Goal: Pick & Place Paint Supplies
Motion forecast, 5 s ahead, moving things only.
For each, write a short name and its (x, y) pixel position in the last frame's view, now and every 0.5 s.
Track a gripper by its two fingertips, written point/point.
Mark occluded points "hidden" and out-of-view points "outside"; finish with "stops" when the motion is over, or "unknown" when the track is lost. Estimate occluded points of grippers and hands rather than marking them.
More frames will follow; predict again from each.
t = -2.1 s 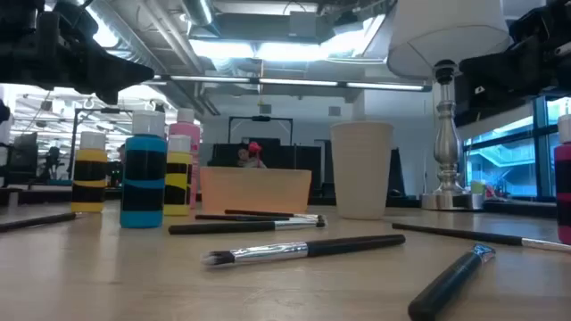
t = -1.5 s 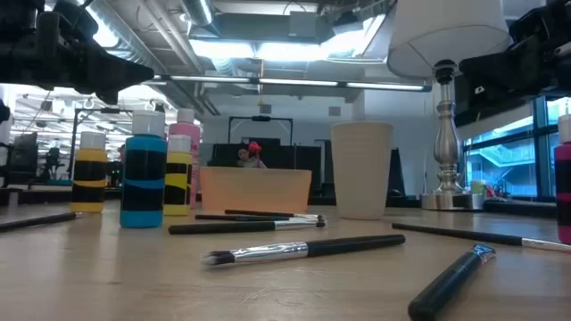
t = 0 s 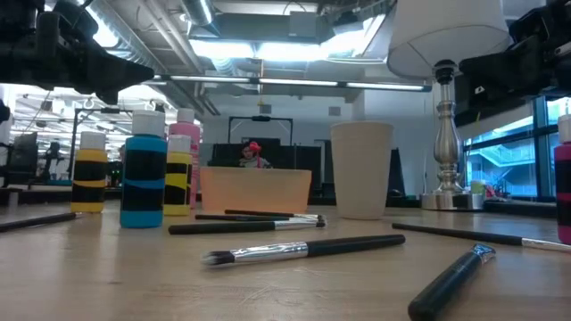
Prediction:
robot's left gripper: (154, 76)/(154, 76) (154, 76)/(154, 76) (154, 76)/(154, 76) (156, 56)/(155, 55) outside outside outside outside outside outside outside
robot's right gripper: (460, 65)/(459, 66) (461, 48)/(460, 49) outside/(474, 2) outside (461, 12)/(460, 14) outside/(466, 1) (456, 15)/(455, 17) (457, 15)/(455, 17) outside/(465, 1) outside/(460, 4) outside/(456, 10)

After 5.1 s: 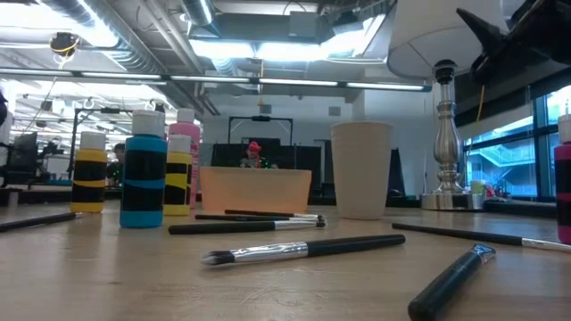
robot's left gripper: outside outside (187, 18)/(196, 11) (162, 56)/(172, 52) (165, 54)/(174, 49) (162, 56)/(176, 48) (152, 73)/(169, 67) (144, 107)/(162, 105) (148, 115)/(165, 113) (144, 117)/(162, 116) (143, 117)/(161, 117)
robot's right gripper: outside/(457, 8) outside outside outside outside outside outside/(461, 6) outside/(459, 8) outside/(458, 12) stops

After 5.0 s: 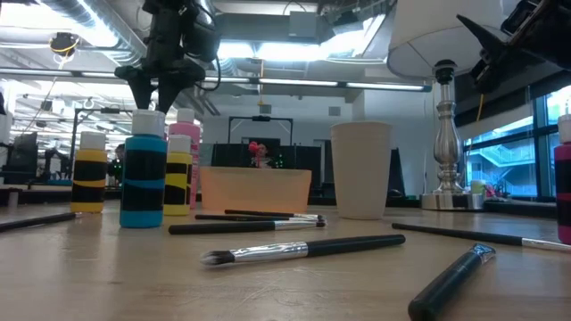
robot's left gripper: (143, 117)/(161, 117) (146, 118)/(164, 117) (146, 118)/(164, 117) (146, 118)/(164, 117) (148, 119)/(166, 118) (147, 118)/(165, 118) (146, 118)/(164, 117) (146, 118)/(164, 118) (149, 132)/(167, 131) (147, 131)/(165, 129) (155, 130)/(174, 128)

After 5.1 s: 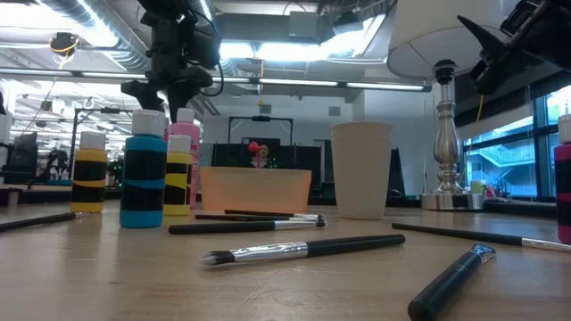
small dark pink paint bottle: (158, 161) (158, 161) (158, 161) (158, 161) (158, 161) (161, 149) (174, 117) (192, 95) (219, 104) (232, 131) (232, 148)
robot's left gripper: (156, 130)/(174, 127) (153, 130)/(172, 127) (154, 129)/(166, 128) (152, 132)/(163, 131) (154, 133)/(163, 132) (154, 119)/(163, 118) (167, 86)/(175, 84) (181, 65)/(189, 63) (218, 76)/(225, 73) (224, 106)/(231, 103) (227, 119)/(233, 117)
robot's right gripper: outside/(458, 16) outside/(458, 16) outside/(456, 21) outside/(456, 23) outside/(456, 23) outside/(456, 23) outside/(456, 23) outside/(456, 22) outside/(456, 22) outside/(454, 26) outside/(451, 32)

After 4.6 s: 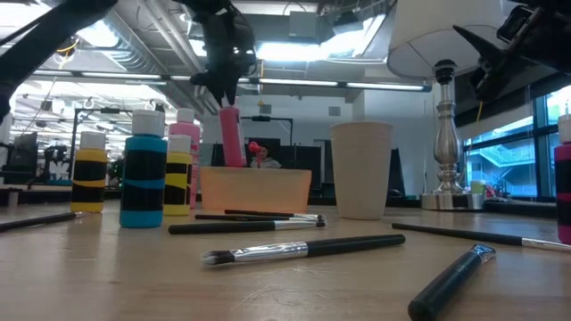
small dark pink paint bottle: (232, 136) (232, 151) (231, 161) (232, 168) stops
robot's left gripper: (225, 108)/(231, 106) (227, 121)/(234, 119) (227, 130)/(233, 128) (227, 136)/(234, 134) (226, 140)/(232, 139) (226, 139)/(233, 138) (227, 139)/(234, 138) (225, 124)/(232, 123) (217, 89)/(227, 88) (208, 21)/(219, 13) outside
robot's right gripper: outside/(452, 28) outside/(451, 32) outside/(450, 33) (469, 3)/(449, 39) (469, 3)/(449, 39) (469, 4)/(449, 39) (470, 3)/(450, 38) (472, 1)/(451, 37) (472, 2)/(451, 37) outside outside

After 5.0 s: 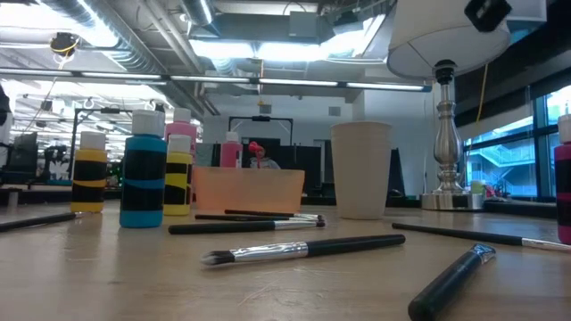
robot's right gripper: outside outside outside outside/(436, 13) (533, 119)/(458, 120) (520, 186)/(447, 178) (529, 248)/(452, 232) (536, 258)/(456, 242) (521, 239)/(455, 231) (501, 220)/(437, 215) (525, 244)/(455, 234)

